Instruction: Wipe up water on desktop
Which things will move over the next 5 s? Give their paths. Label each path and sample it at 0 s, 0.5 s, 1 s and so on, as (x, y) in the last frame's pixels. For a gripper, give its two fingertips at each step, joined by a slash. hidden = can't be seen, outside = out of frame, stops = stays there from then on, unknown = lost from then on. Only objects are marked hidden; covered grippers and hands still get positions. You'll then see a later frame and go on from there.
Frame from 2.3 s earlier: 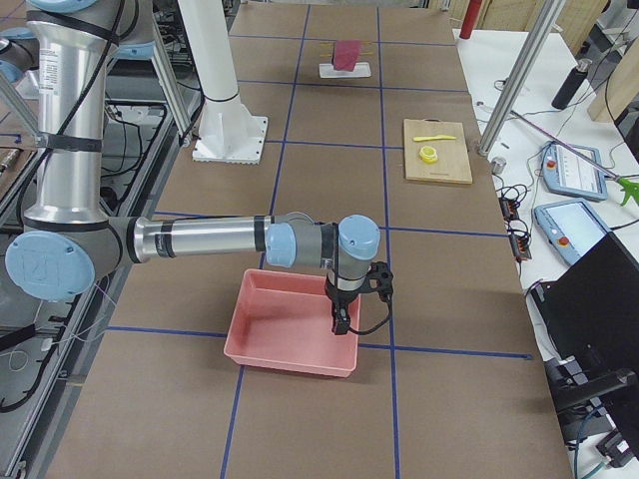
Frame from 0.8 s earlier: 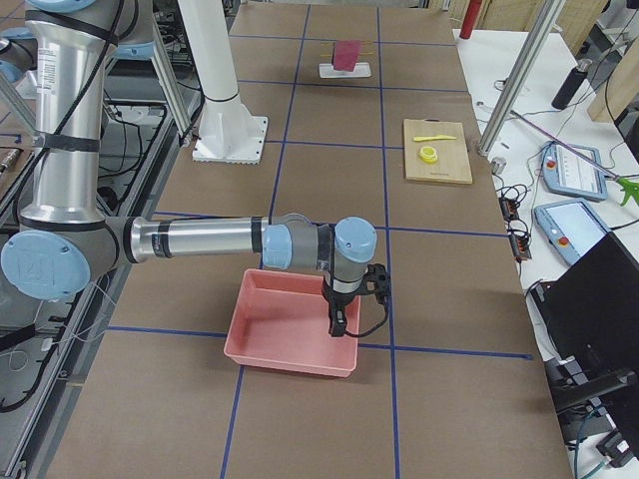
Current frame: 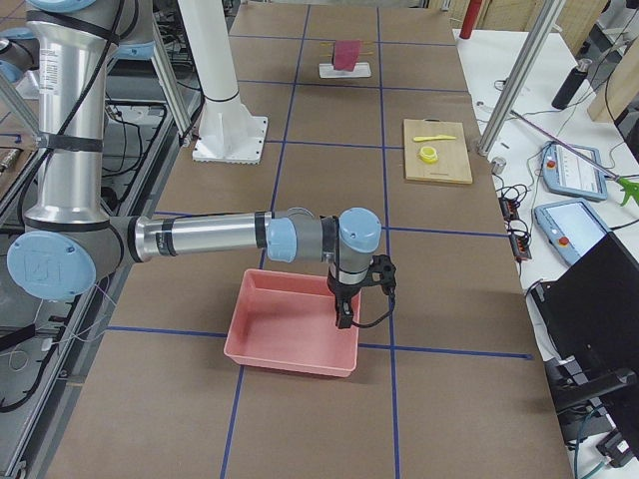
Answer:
robot's left gripper: outside/(353, 0) outside/(352, 2) outside/(353, 7) (357, 15)/(355, 22) (354, 24)/(355, 31) (350, 35)/(351, 43) (349, 41)/(350, 46) stops
robot's right gripper: (335, 291)/(340, 324) (336, 288)/(340, 320) (336, 285)/(341, 317) stops

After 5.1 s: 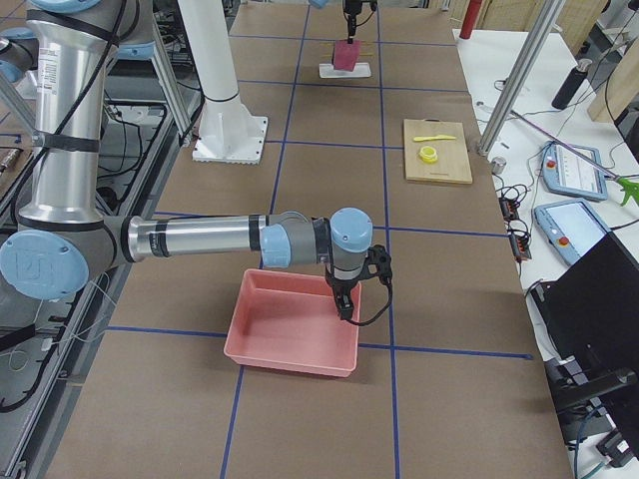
pink cloth: (346, 55) (346, 53) (350, 58) (355, 64) (357, 78) (358, 96) (359, 114) (358, 118) (356, 118) (354, 117) (350, 120)
robot's left gripper: (348, 44)/(349, 48) (349, 45)/(349, 45) (349, 40)/(349, 41) (357, 46)/(357, 46) (362, 71)/(362, 71) (366, 93)/(366, 93) (364, 104)/(365, 104) (363, 105)/(364, 105) stops
robot's right gripper: (335, 281)/(342, 313) (335, 281)/(342, 313) (336, 277)/(343, 309) (351, 239)/(362, 268) (353, 167)/(362, 191) (341, 122)/(352, 144) (337, 107)/(351, 125) (336, 102)/(351, 117) (337, 105)/(352, 120) (338, 110)/(348, 120) (342, 114)/(343, 114)

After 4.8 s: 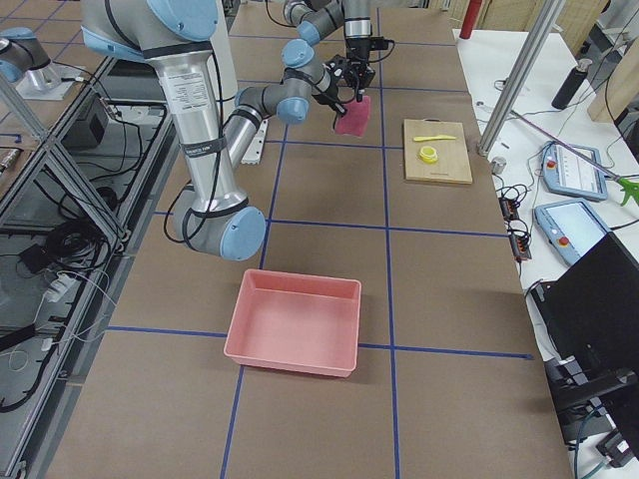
pink cloth: (353, 117) (344, 125) (335, 133) (328, 148) (328, 177) (333, 205) (329, 186) (326, 168) (325, 182) (321, 195) (314, 167)
robot's left gripper: (359, 104)/(359, 104) (359, 103)/(360, 103) (368, 78)/(383, 76) (378, 60)/(395, 56) (381, 54)/(396, 53) (386, 35)/(398, 34) (387, 24)/(395, 26) (386, 17)/(392, 20) (384, 10)/(388, 15) stops
robot's right gripper: (341, 114)/(344, 117) (341, 114)/(342, 115) (331, 123)/(331, 123) (318, 136)/(318, 137) (317, 172)/(317, 173) (322, 207)/(322, 208) (316, 172)/(316, 173) (315, 145)/(315, 146) (318, 183)/(318, 183) (316, 189)/(316, 190) (309, 155)/(309, 156)

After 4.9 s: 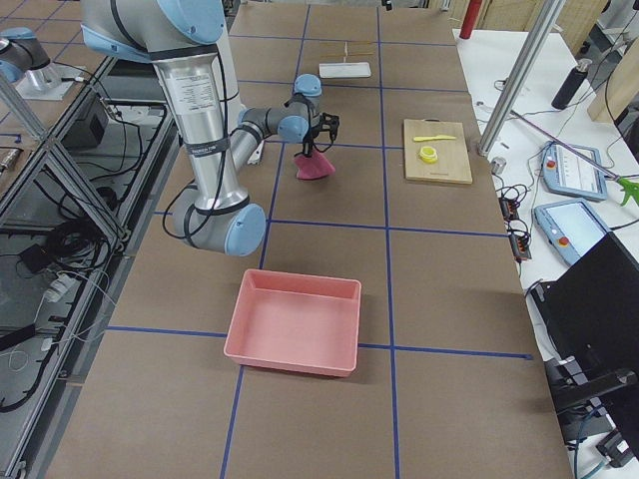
pink cloth: (313, 166) (318, 180) (320, 206) (317, 259) (306, 290) (295, 319) (288, 337) stops
robot's left gripper: (383, 9)/(387, 14) (382, 9)/(386, 13) (378, 6)/(381, 12) (376, 6)/(378, 12) (376, 5)/(378, 11) (376, 5)/(378, 11) (373, 4)/(373, 11) (362, 3)/(359, 10) (353, 2)/(351, 9) outside/(345, 6) outside/(344, 2)
robot's right gripper: (308, 157)/(308, 158) (312, 161)/(312, 162) (316, 194)/(316, 195) (307, 250)/(307, 251) (280, 290)/(281, 292) (279, 291)/(281, 311) (294, 279)/(298, 313) (323, 283)/(326, 317) (328, 285)/(332, 318) (328, 286)/(332, 320) (329, 290)/(332, 325)

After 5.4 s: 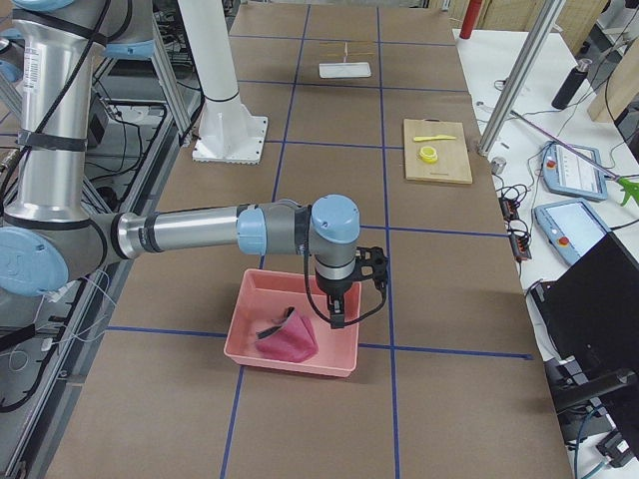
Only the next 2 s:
robot's right gripper: (333, 289)/(336, 324) (335, 287)/(339, 322) (327, 293)/(329, 329) (327, 301)/(328, 338) (331, 299)/(332, 335)

